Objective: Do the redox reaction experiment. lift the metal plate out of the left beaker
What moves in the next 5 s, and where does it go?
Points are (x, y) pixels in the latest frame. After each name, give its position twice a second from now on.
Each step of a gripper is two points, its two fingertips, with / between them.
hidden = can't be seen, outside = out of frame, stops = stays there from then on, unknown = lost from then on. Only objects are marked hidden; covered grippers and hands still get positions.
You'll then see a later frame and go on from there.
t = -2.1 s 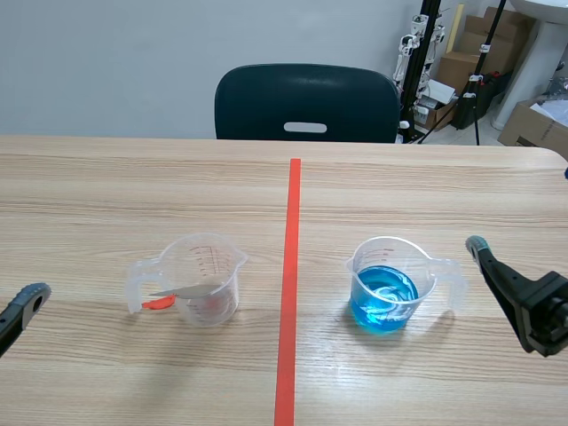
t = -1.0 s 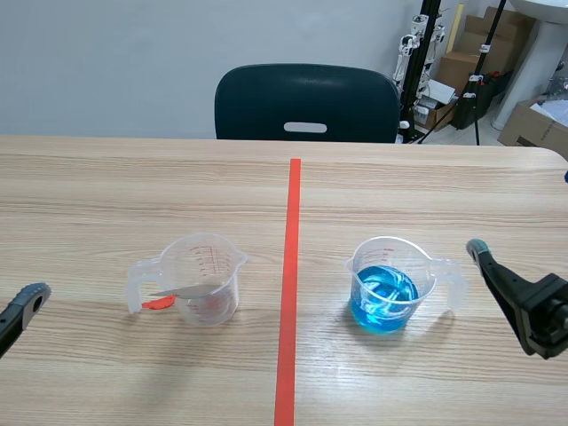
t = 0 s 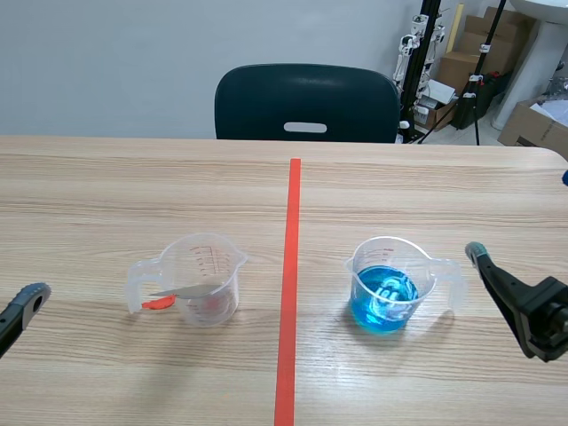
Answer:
robot's left gripper: outside/(21, 274) outside/(21, 278) outside outside outside outside outside outside outside outside outside
robot's right gripper: (483, 251)/outside (463, 267)/(542, 187) (355, 294)/(411, 195) (301, 356)/(336, 243) (248, 376)/(267, 252) (212, 384)/(222, 259) (167, 360)/(180, 233) (133, 361)/(149, 234) (133, 356)/(149, 233) (139, 326)/(148, 260) (142, 304)/(145, 283)

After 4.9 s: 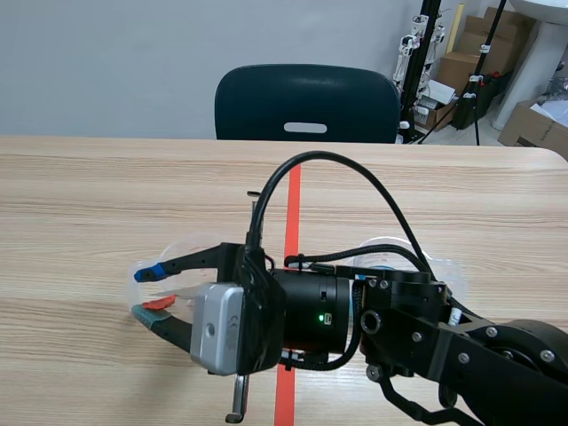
metal plate with red clip: (185, 294) (186, 293) (186, 288) (192, 266) (197, 244) (196, 242) (195, 245) (194, 248) (186, 239) (193, 220) (174, 206)
robot's right gripper: (142, 308)/(145, 279) (143, 294)/(144, 292) (145, 277)/(146, 274) (165, 206)/(166, 204) (174, 180)/(175, 179) (177, 167)/(179, 166) (170, 181)/(171, 180) (171, 179)/(172, 178) (155, 160)/(156, 159) (157, 138)/(158, 136) (140, 102)/(141, 101)

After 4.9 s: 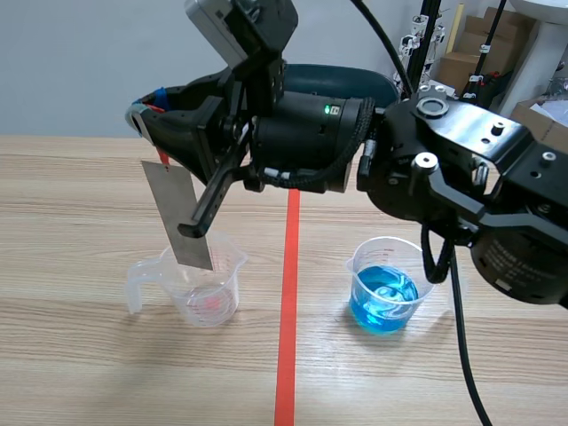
metal plate with red clip: (177, 208) (162, 198) (170, 182) (170, 173) (158, 170) (148, 177) (141, 147) (150, 134) (155, 127) stops
robot's right gripper: (141, 108)/(142, 107) (124, 93)/(126, 91) (124, 68)/(126, 66) (120, 56)/(121, 55) (96, 53)/(97, 52) (88, 49)/(89, 48) (83, 6)/(84, 5) outside outside stops

